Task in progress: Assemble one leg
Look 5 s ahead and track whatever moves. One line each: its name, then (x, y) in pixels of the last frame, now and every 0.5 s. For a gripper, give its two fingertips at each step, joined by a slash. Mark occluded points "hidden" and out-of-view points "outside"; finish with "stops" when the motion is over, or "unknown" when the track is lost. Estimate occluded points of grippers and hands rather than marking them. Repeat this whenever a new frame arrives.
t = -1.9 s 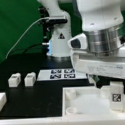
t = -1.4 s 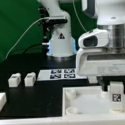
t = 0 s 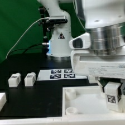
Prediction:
white table leg with tags: (113, 97) (114, 96) (114, 96) (115, 96) (116, 97) (116, 97) (116, 97) (116, 97) (115, 97) (115, 97) (117, 97)
gripper: (107, 92)/(118, 93) (108, 92)/(120, 93) (111, 91)/(120, 93) (112, 91)/(120, 94) (107, 91)/(124, 95) (107, 93)/outside (106, 94)/outside (111, 92)/(122, 90) (109, 91)/(120, 93) (112, 90)/(116, 95) (113, 88)/(119, 97)

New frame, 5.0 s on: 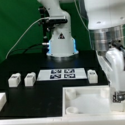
gripper: (113, 88)/(119, 97) (106, 90)/outside (100, 94)/outside (108, 93)/(120, 94) (111, 92)/(121, 96) (115, 92)/(115, 97) (116, 91)/(114, 97) (110, 88)/(122, 99) (103, 91)/outside (108, 92)/(123, 95) (110, 91)/(118, 96)

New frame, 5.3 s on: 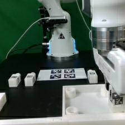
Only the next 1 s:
gripper: (110, 90)/(114, 96) (113, 89)/(112, 94) (113, 87)/(111, 98)

